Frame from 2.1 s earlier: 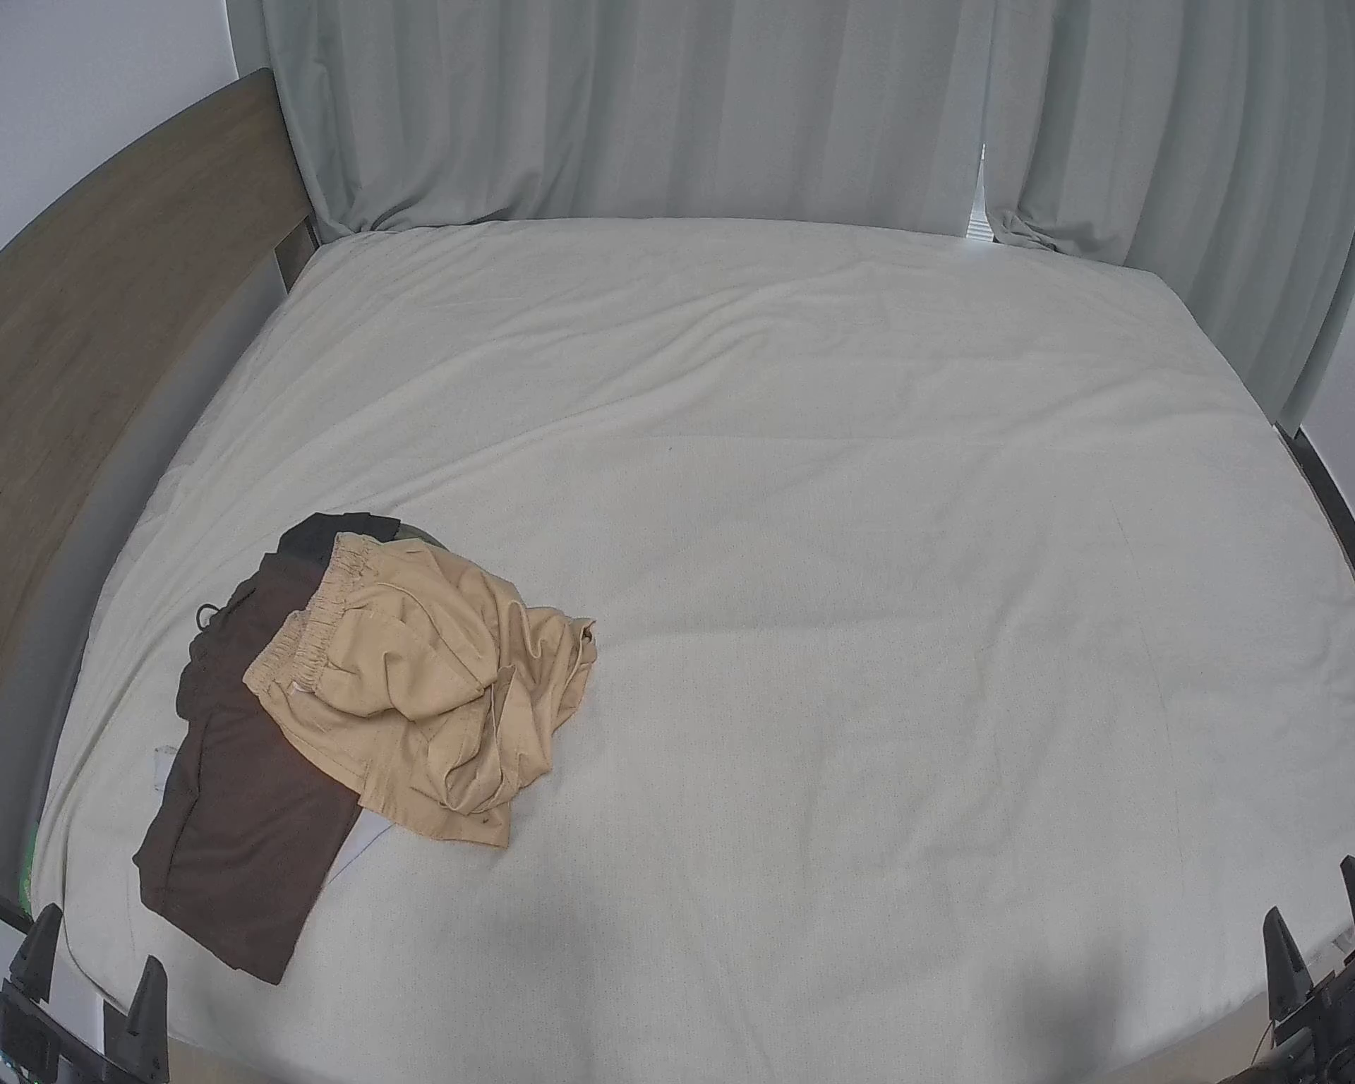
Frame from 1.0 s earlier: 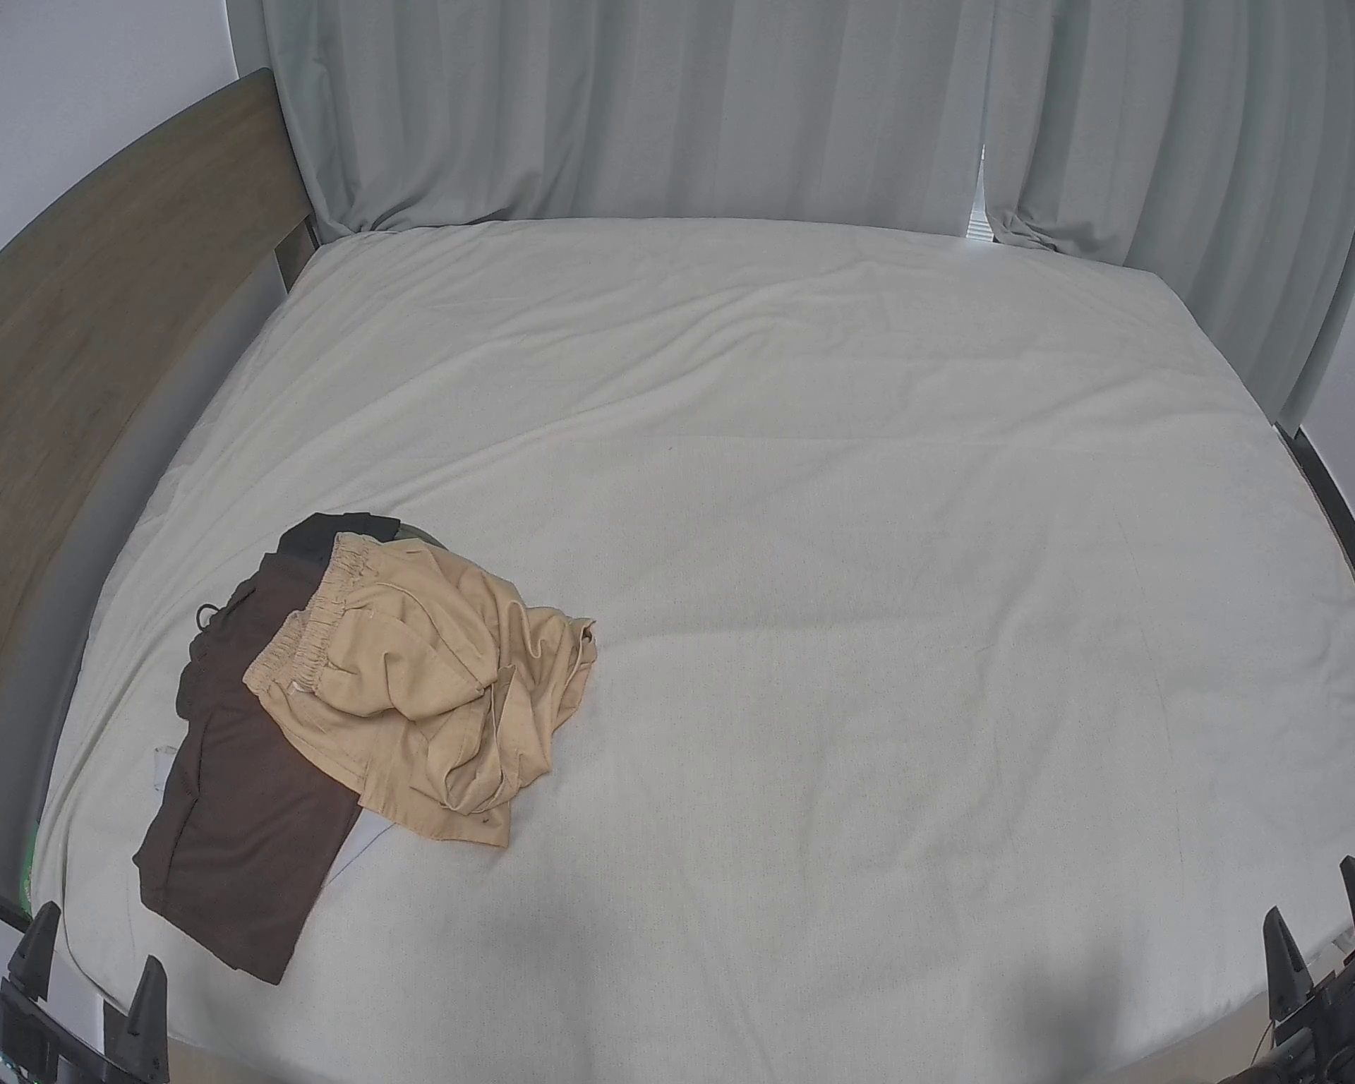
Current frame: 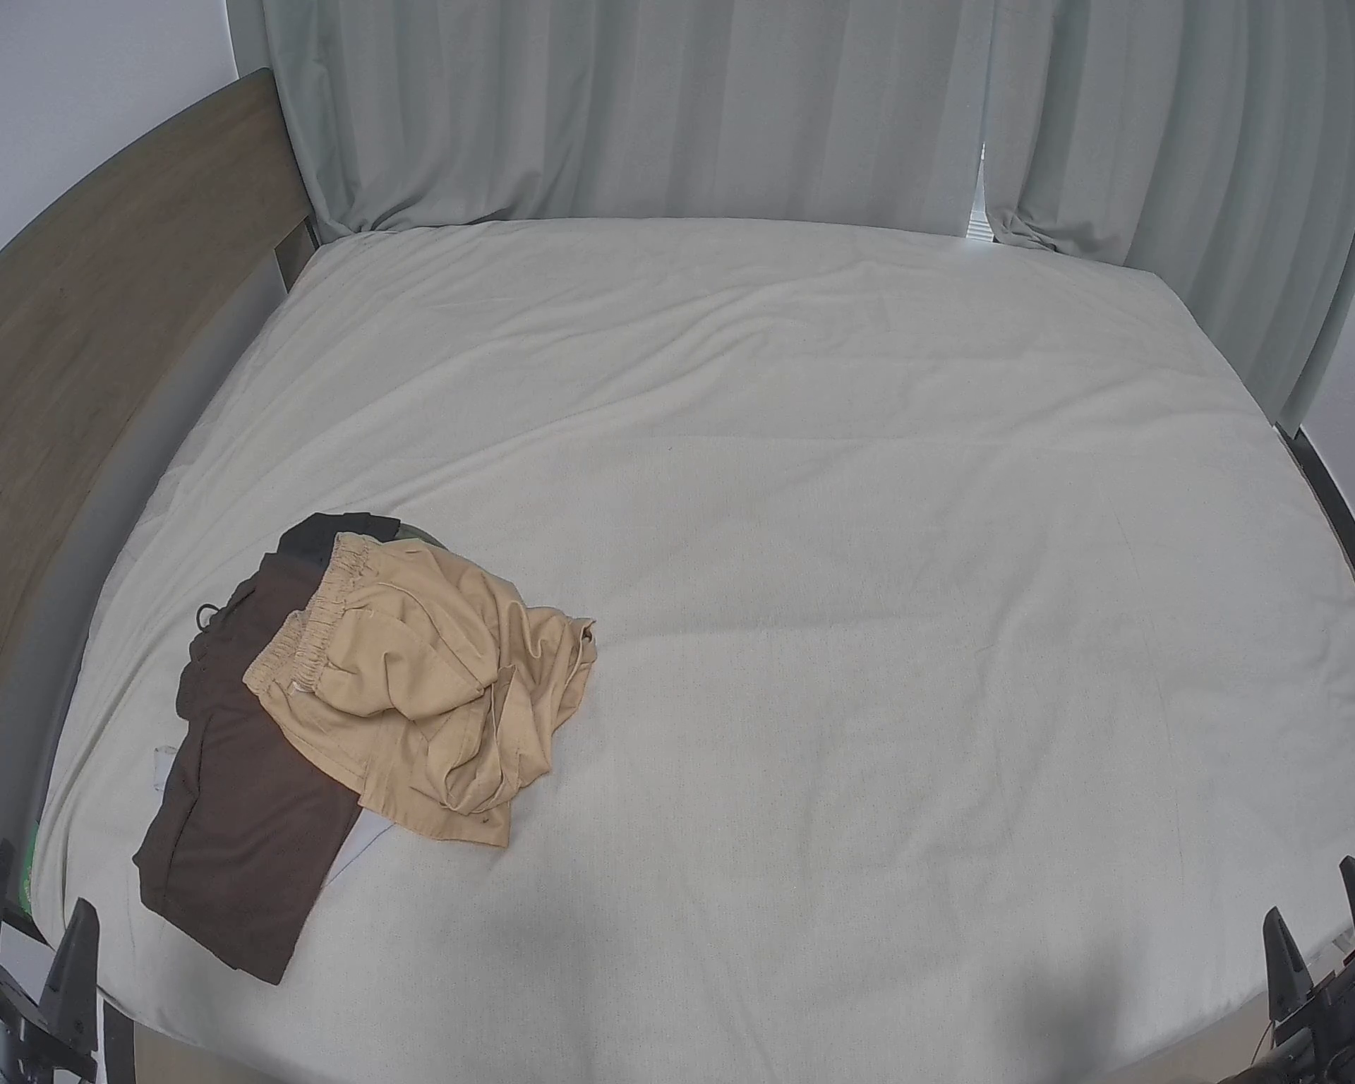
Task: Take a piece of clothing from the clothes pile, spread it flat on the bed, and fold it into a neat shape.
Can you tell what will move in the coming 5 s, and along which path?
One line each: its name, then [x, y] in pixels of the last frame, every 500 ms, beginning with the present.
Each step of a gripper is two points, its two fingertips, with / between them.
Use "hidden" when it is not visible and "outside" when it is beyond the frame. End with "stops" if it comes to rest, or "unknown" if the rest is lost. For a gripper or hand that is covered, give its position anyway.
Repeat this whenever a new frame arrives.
robot's left gripper: [7, 841]/[82, 901] [45, 800]/[118, 881] [92, 735]/[145, 810] [172, 671]/[223, 701] [203, 632]/[251, 636] [229, 611]/[281, 602] [240, 580]/[289, 564] [267, 578]/[316, 559] [282, 599]/[328, 586] [304, 599]/[348, 587] [331, 611]/[372, 600]

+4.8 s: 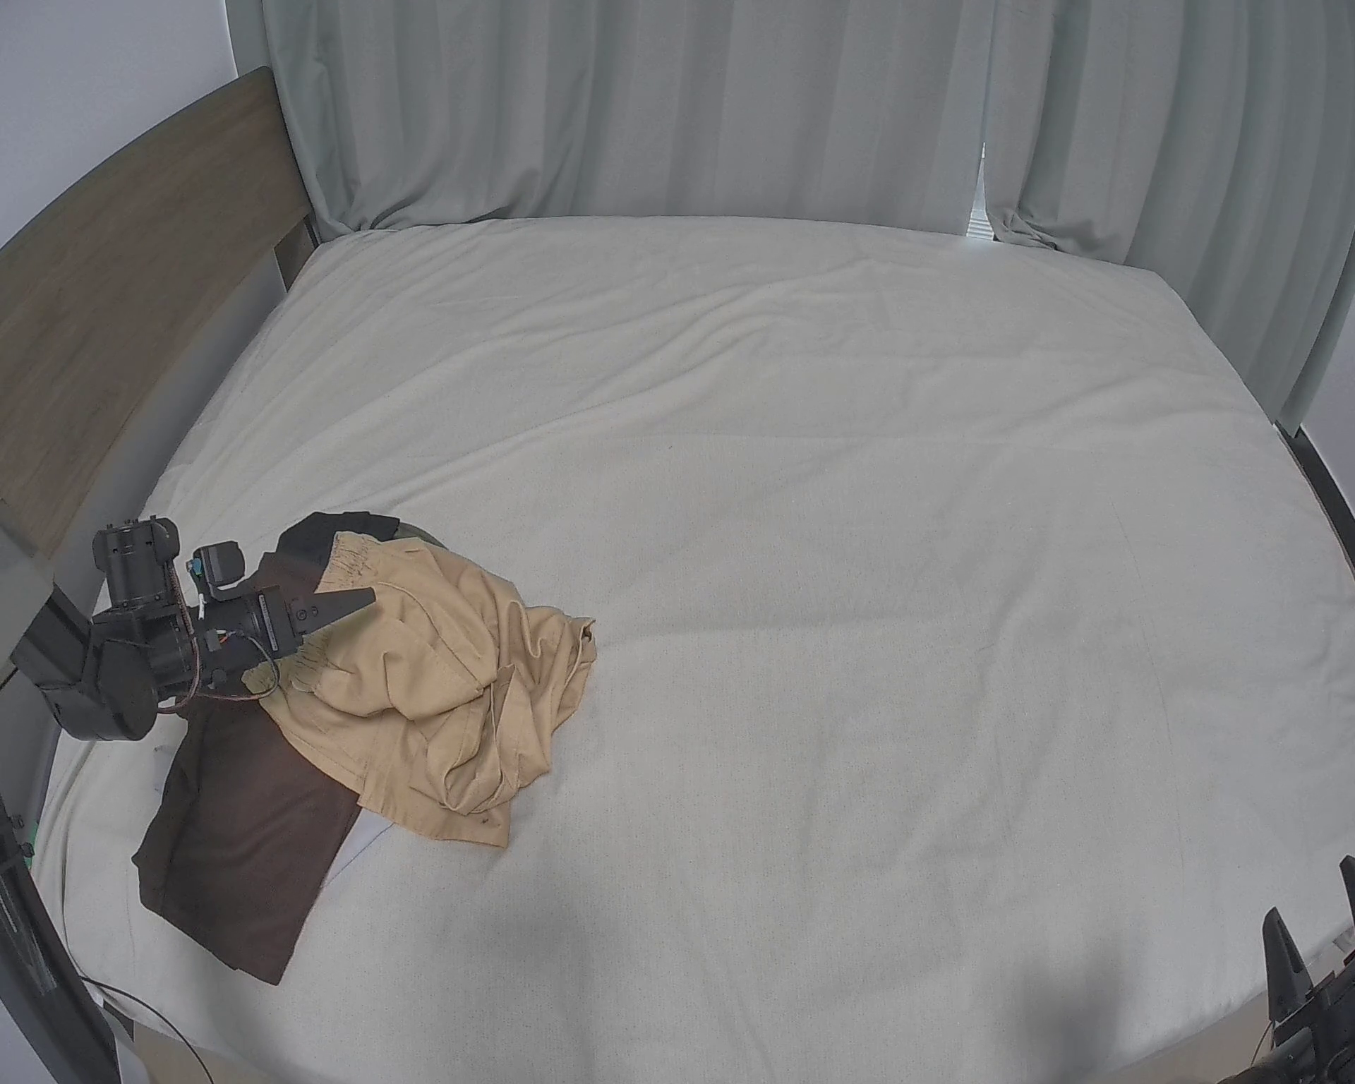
robot's left gripper: [324, 606]/[367, 594] [339, 608]/[372, 593] [355, 598]/[388, 586] [376, 603]/[413, 592] [390, 603]/[392, 602] [373, 602]/[375, 601] [371, 578]/[373, 578] [378, 577]/[380, 577] [381, 545]/[383, 544] [390, 516]/[391, 512] [397, 494]/[397, 489]

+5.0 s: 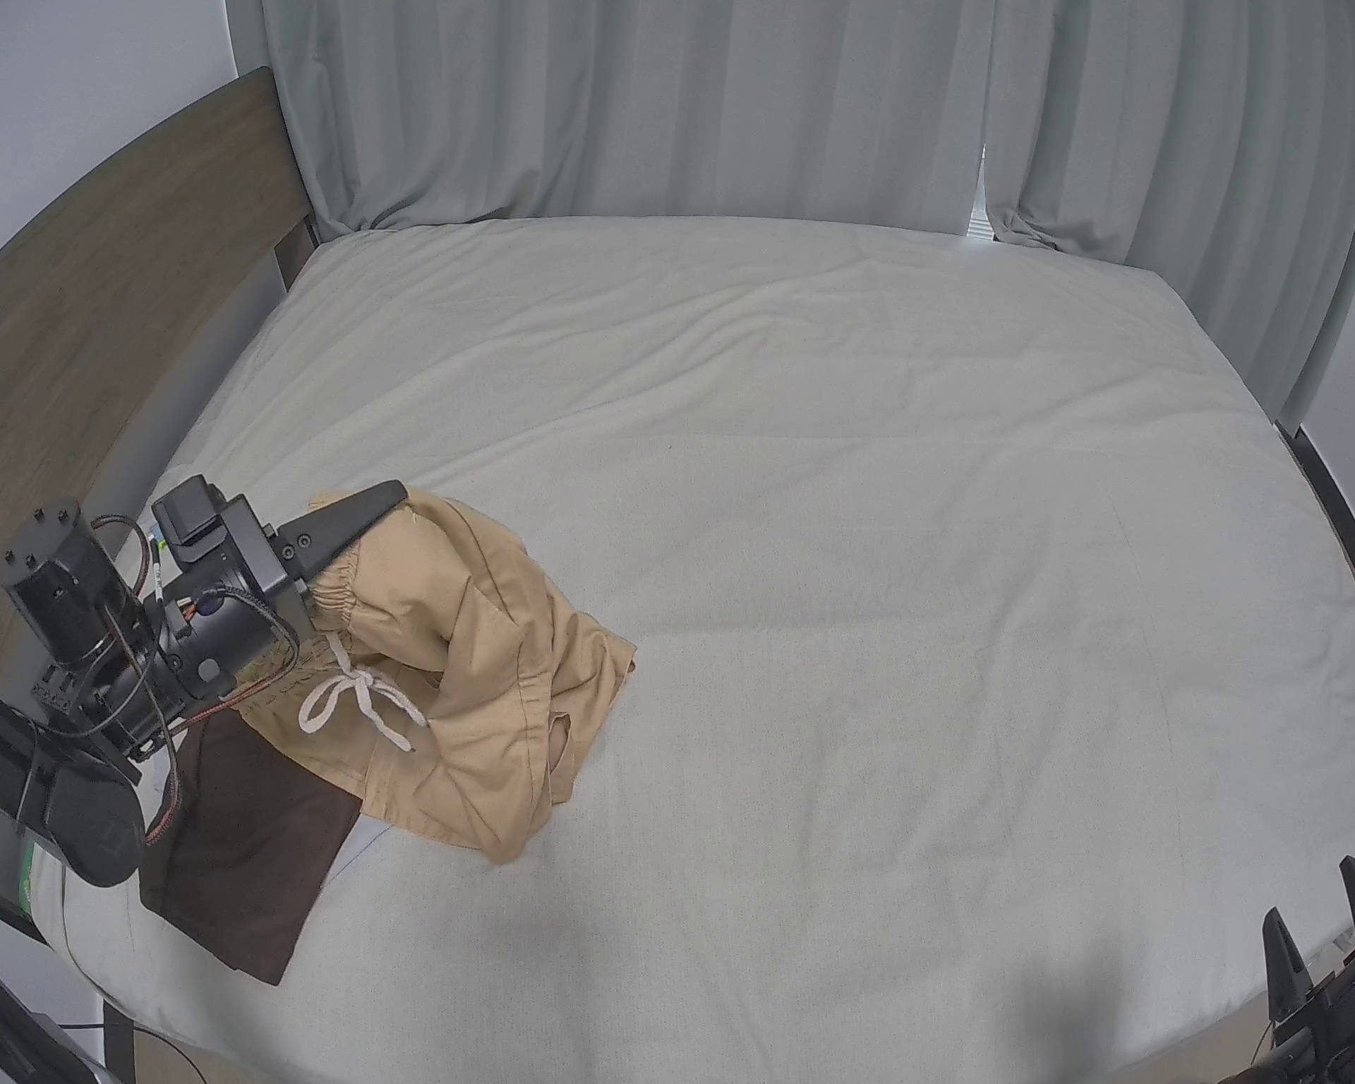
tan drawstring shorts: [432, 671] [447, 675] [532, 704] [618, 733] [703, 762] [809, 762] [948, 707] [953, 694] [857, 734] [762, 773] [727, 775]
robot's left gripper: [397, 494]/[397, 489] [431, 486]/[432, 481] [541, 509]/[543, 503] [666, 531]/[669, 526] [857, 562]/[863, 557] [1012, 525]/[1020, 519] [1145, 405]/[1152, 397] [1020, 403]/[1026, 394] [761, 519]/[765, 514] [635, 613]/[640, 612] [522, 608]/[526, 608]

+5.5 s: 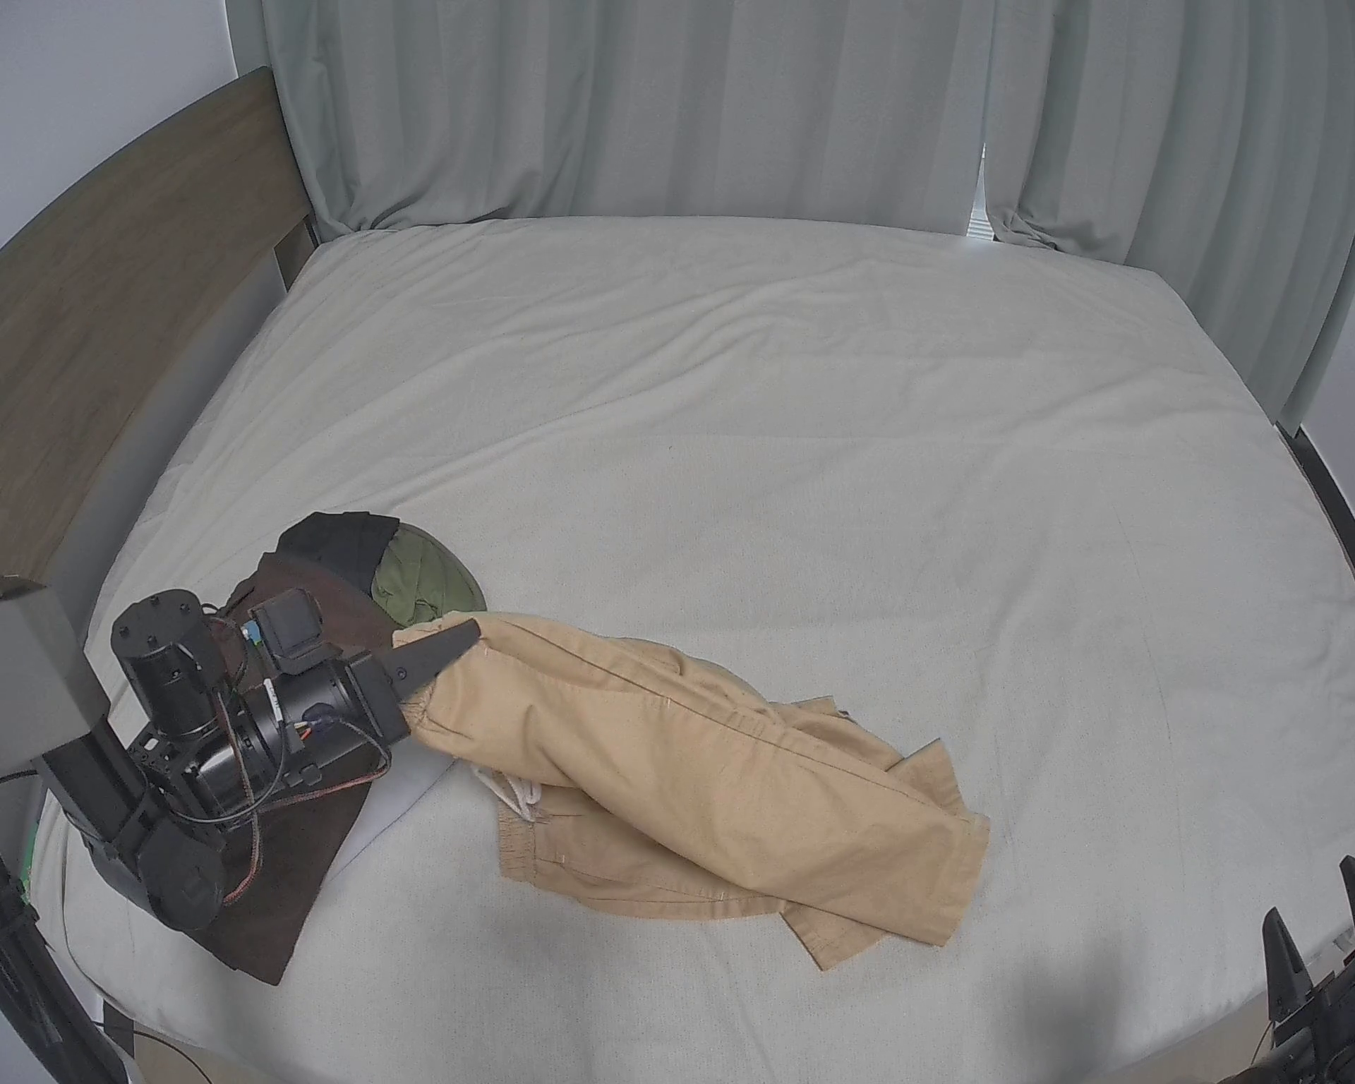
robot's left gripper: [467, 624]/[471, 624] [442, 653]/[447, 654] stops
robot's right gripper: [1277, 904]/[1348, 856] [1277, 905]/[1348, 854] [1278, 904]/[1348, 854] [1323, 848]/outside [1263, 841]/[1287, 777] [1161, 754]/[1179, 704] [1033, 760]/[1076, 738] [985, 790]/[1036, 776] [946, 805]/[998, 800] [928, 834]/[980, 837] [894, 859]/[945, 865]

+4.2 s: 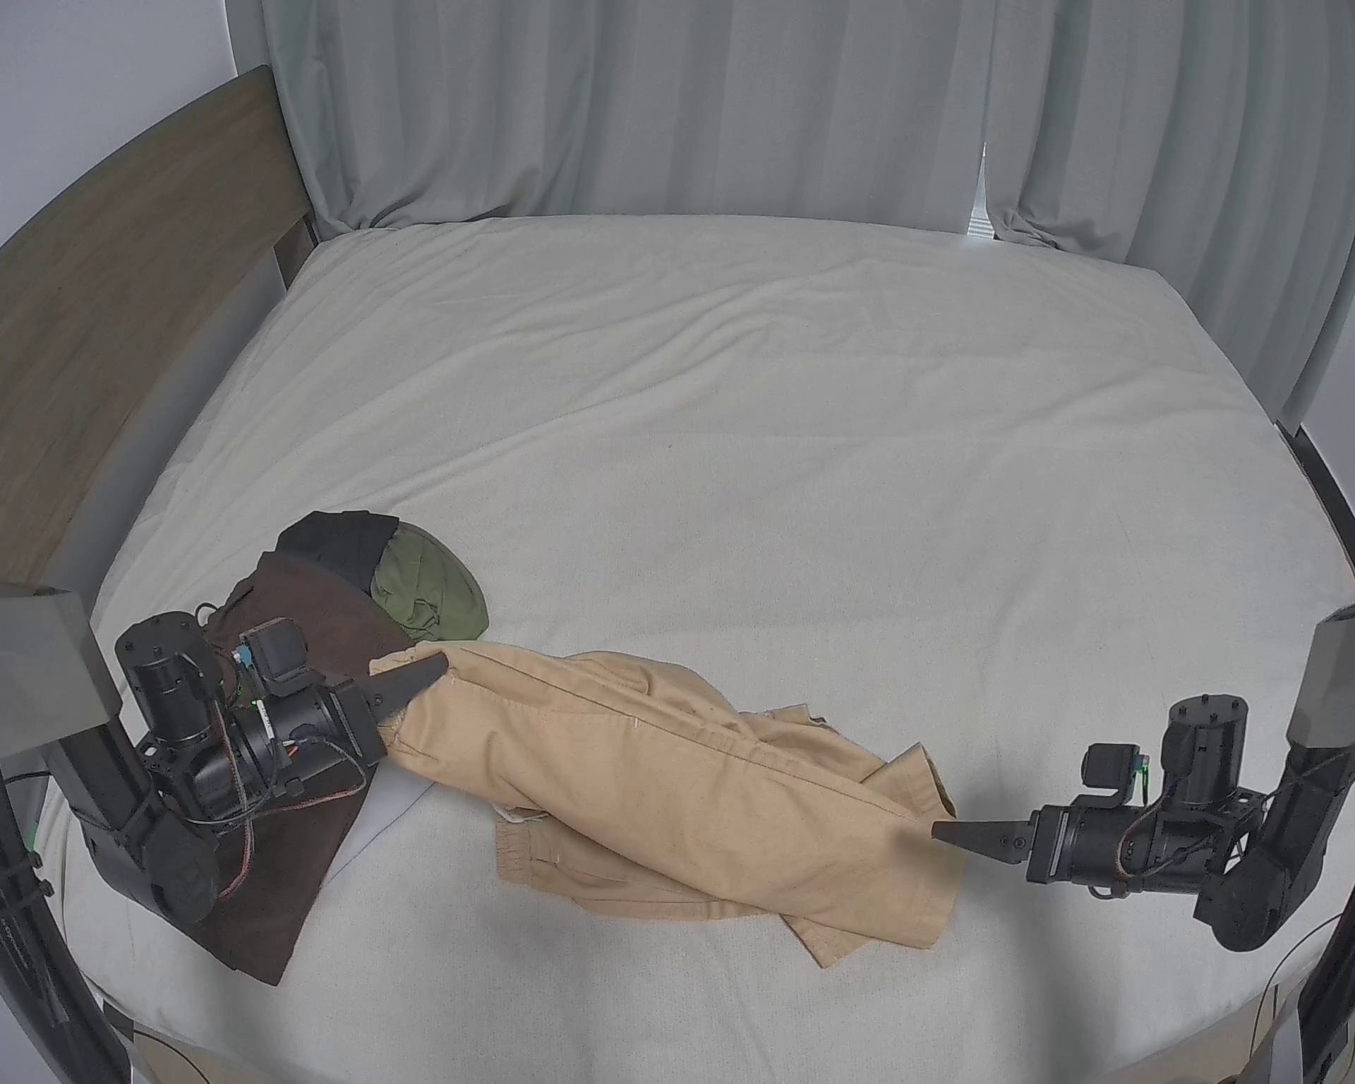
robot's left gripper: [436, 657]/[439, 658] [436, 657]/[439, 658] [436, 657]/[439, 658] [436, 659]/[440, 659] [438, 661]/[442, 662] [439, 661]/[442, 661] [435, 641]/[438, 641] [425, 625]/[429, 625] stops
robot's right gripper: [938, 821]/[991, 819] [913, 837]/[963, 844] [893, 845]/[941, 853] [904, 812]/[948, 821] [879, 811]/[924, 826] [870, 808]/[911, 822] [906, 801]/[908, 801] [934, 763]/[935, 764] [898, 784]/[934, 801] [882, 788]/[919, 803] [900, 799]/[901, 799]

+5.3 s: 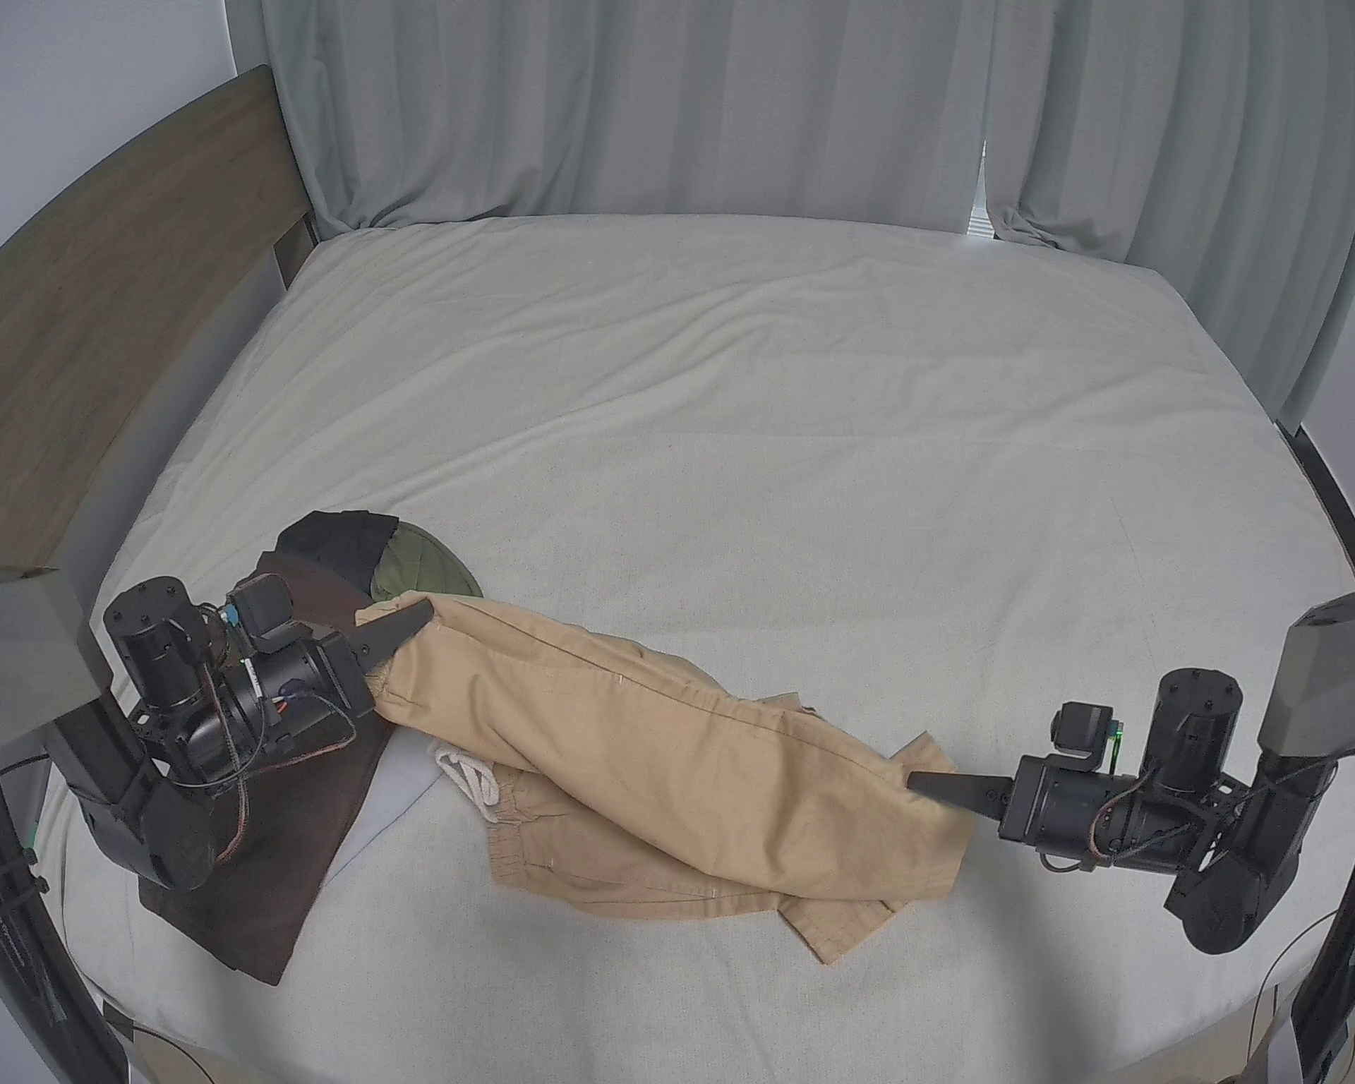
tan drawstring shorts: [665, 760] [666, 741] [668, 721] [674, 700] [686, 682] [687, 679] stops
robot's left gripper: [420, 605]/[424, 605] [411, 570]/[414, 571] [409, 540]/[412, 541] [398, 526]/[401, 526] [393, 521]/[396, 521] [388, 515]/[391, 516] [385, 516]/[388, 516] [387, 503]/[390, 503] [415, 490]/[419, 490] [435, 490]/[439, 489] [443, 476]/[447, 475]
robot's right gripper: [913, 776]/[914, 776] [953, 696]/[954, 697] [977, 651]/[978, 651] [1019, 582]/[1019, 583] [1050, 543]/[1050, 544] [1064, 531]/[1064, 532] [1065, 532]/[1065, 534] [1056, 520]/[1056, 522] [1012, 503]/[1013, 504] [987, 510]/[988, 512] [964, 504]/[965, 505]

